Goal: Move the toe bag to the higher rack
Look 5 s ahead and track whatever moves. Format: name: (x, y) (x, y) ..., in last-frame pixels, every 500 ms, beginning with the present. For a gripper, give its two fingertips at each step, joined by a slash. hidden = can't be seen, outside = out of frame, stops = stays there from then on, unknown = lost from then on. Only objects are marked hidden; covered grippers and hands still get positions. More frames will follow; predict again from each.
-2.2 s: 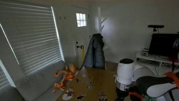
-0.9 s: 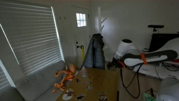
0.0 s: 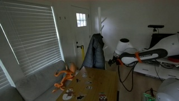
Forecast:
gripper: (117, 64)/(110, 65) (116, 58)/(110, 59) (114, 57)/(108, 59) (114, 55)/(109, 57) (111, 54)/(106, 56) (107, 53)/(102, 55) (105, 54)/(102, 55) (104, 54)/(102, 54) (103, 52)/(103, 52) (104, 50)/(104, 50) (105, 48)/(105, 48)

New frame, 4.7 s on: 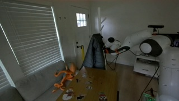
cream printed tote bag: (105, 67) (106, 66) (106, 64) (109, 64) (109, 63) (109, 62) (108, 59) (107, 57) (105, 56) (103, 55) (102, 56)
gripper: (105, 50)/(104, 50) (106, 46)/(106, 46) (108, 41)/(107, 41) (110, 40)/(109, 40) (109, 39)/(109, 39) (108, 34)/(107, 34) (106, 29)/(106, 29) (105, 24)/(105, 24) (102, 23)/(102, 23) (102, 23)/(102, 23) (100, 25)/(100, 25)

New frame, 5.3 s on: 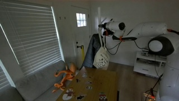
cream printed tote bag: (101, 56) (101, 56) (100, 55) (100, 54) (101, 55) (102, 58) (103, 57) (103, 59) (103, 61) stops
gripper: (99, 26)/(99, 26) (99, 24)/(99, 24) (100, 23)/(100, 23) (101, 22)/(101, 22) (103, 23)/(102, 22) (102, 23)/(99, 23) (104, 22)/(99, 20) (105, 24)/(99, 22) (106, 28)/(100, 26) (105, 27)/(100, 25) (105, 25)/(99, 24)

